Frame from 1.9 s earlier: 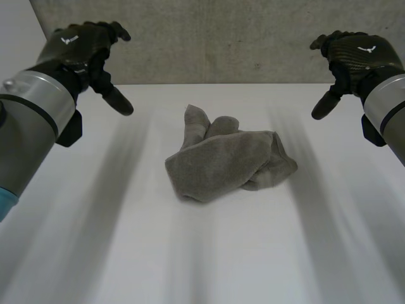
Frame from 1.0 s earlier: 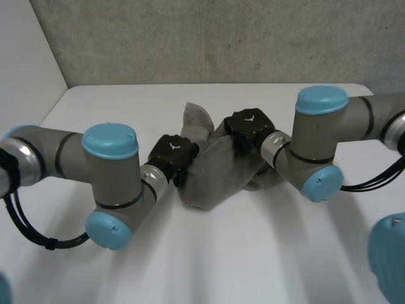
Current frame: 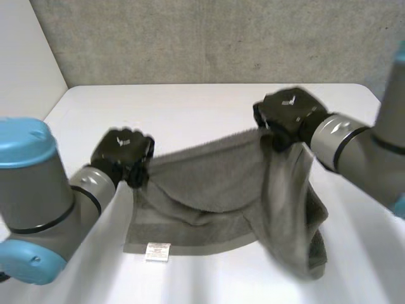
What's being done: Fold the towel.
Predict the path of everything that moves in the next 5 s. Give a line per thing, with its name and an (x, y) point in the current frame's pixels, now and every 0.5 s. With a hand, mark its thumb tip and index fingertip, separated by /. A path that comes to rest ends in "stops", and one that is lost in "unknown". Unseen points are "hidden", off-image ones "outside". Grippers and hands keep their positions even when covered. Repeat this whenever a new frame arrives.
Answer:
gray towel: (235, 203) (209, 118) (199, 110) (209, 176) (213, 177) (228, 180) (237, 182) (237, 182) (239, 182) (246, 161) (230, 98)
left hand: (140, 182)/(149, 163) (115, 125)/(121, 102) (110, 141)/(118, 110) (127, 219)/(143, 178) (129, 221)/(145, 178) (130, 220)/(148, 171) (138, 229)/(161, 179) (145, 228)/(165, 189) (150, 220)/(165, 189) (124, 152)/(134, 121) (90, 67)/(98, 42)
right hand: (276, 146)/(260, 125) (274, 107)/(261, 82) (274, 128)/(258, 98) (282, 196)/(260, 161) (298, 195)/(278, 165) (318, 185)/(303, 161) (329, 180)/(318, 158) (328, 184)/(316, 161) (326, 185)/(315, 163) (344, 141)/(329, 114) (343, 71)/(328, 47)

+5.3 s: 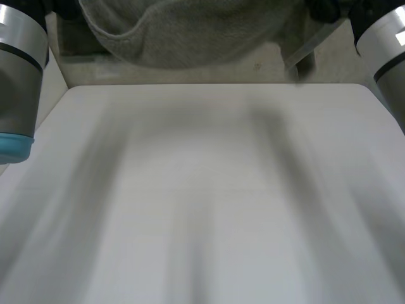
gray towel: (197, 25) (201, 187) (202, 188) (212, 152) (215, 128) (210, 128) (205, 127) (207, 154) (205, 157) (210, 161) (218, 170)
left hand: (71, 15)/(79, 0) (113, 177)/(121, 151) (116, 189)/(125, 162) (89, 146)/(97, 117) (79, 124)/(87, 93) (92, 136)/(101, 104) (105, 148)/(116, 115) (113, 186)/(126, 151) (105, 199)/(120, 165) (84, 204)/(106, 164) (79, 198)/(104, 157)
right hand: (323, 18)/(310, 0) (292, 186)/(272, 158) (302, 190)/(283, 159) (348, 124)/(327, 88) (360, 97)/(338, 60) (337, 120)/(316, 87) (314, 144)/(294, 113) (321, 185)/(301, 153) (325, 190)/(307, 158) (350, 185)/(328, 154) (363, 175)/(337, 146)

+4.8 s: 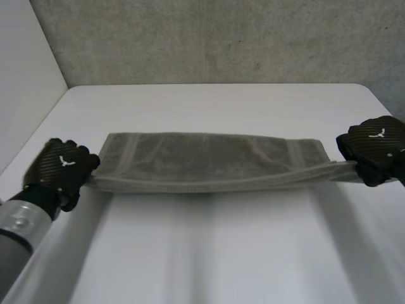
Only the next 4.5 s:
gray towel: (214, 163) (224, 179) (218, 174) (218, 174) (218, 174) (265, 177) (225, 182) (225, 182) (237, 185) (217, 182)
left hand: (70, 206)/(96, 161) (92, 184)/(115, 150) (121, 157)/(138, 120) (101, 160)/(115, 104) (112, 178)/(115, 116) (113, 180)/(116, 117) (114, 181)/(117, 117) (122, 182)/(128, 118) (134, 188)/(142, 122) (128, 142)/(132, 67)
right hand: (369, 181)/(344, 151) (353, 165)/(328, 139) (323, 159)/(304, 123) (335, 168)/(314, 118) (331, 205)/(316, 169) (404, 176)/(390, 148) (215, 165)/(193, 134) (249, 181)/(223, 134) (302, 208)/(285, 181) (191, 203)/(170, 172)

